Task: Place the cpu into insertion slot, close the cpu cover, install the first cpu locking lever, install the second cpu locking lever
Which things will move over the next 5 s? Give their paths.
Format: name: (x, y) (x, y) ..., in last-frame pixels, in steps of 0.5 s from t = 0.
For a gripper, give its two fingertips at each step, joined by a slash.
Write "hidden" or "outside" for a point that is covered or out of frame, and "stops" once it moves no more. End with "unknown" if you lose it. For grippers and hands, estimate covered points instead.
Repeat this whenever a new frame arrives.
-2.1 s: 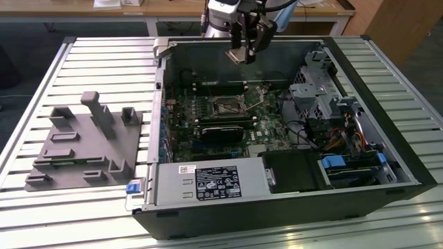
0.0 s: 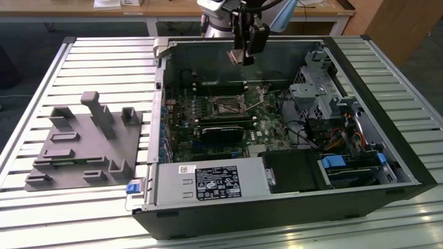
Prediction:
square silver CPU: (239, 56) (239, 57) (239, 58) (238, 61) (238, 63) (237, 66) (237, 68) (237, 71) (236, 74) stops
gripper: (246, 70)/(239, 57) (245, 71)/(240, 58) (245, 73)/(240, 60) (245, 75)/(239, 62) (244, 78)/(238, 65) (243, 80)/(238, 67) (242, 83)/(237, 70) (242, 86)/(237, 73) (241, 88)/(237, 75) stops

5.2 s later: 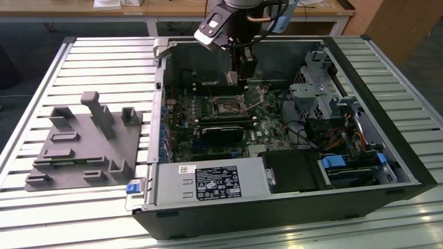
square silver CPU: (236, 77) (236, 79) (236, 80) (235, 81) (235, 82) (235, 83) (235, 84) (234, 84) (234, 85) stops
gripper: (241, 91)/(236, 78) (241, 92)/(236, 79) (240, 92)/(236, 80) (240, 94)/(236, 81) (240, 95)/(236, 82) (240, 96)/(235, 83) (240, 97)/(235, 84) (239, 96)/(235, 84) (239, 97)/(234, 85) stops

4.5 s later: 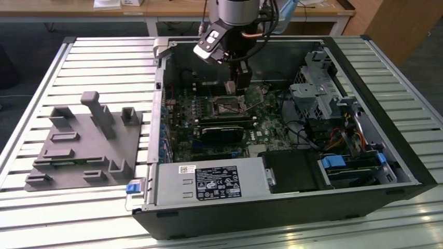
square silver CPU: (234, 86) (233, 88) (233, 90) (232, 92) (231, 94) (231, 96) (230, 97) (230, 99) (229, 100) stops
gripper: (239, 99)/(235, 87) (238, 100)/(234, 88) (237, 101)/(233, 89) (236, 104)/(233, 92) (234, 105)/(231, 93) (234, 107)/(231, 95) (234, 108)/(230, 97) (233, 110)/(230, 98) (232, 111)/(230, 99) stops

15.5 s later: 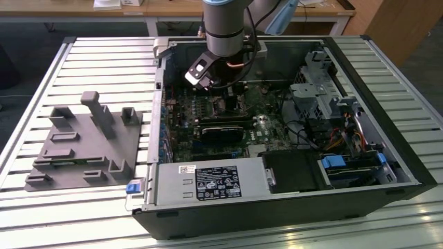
gripper: (229, 116)/(227, 102) (230, 114)/(227, 100) (229, 111)/(227, 103) (228, 108)/(227, 104) (227, 106)/(227, 106) (227, 105)/(227, 105) (227, 105)/(227, 104) (227, 104)/(227, 104) (227, 103)/(227, 103) stops

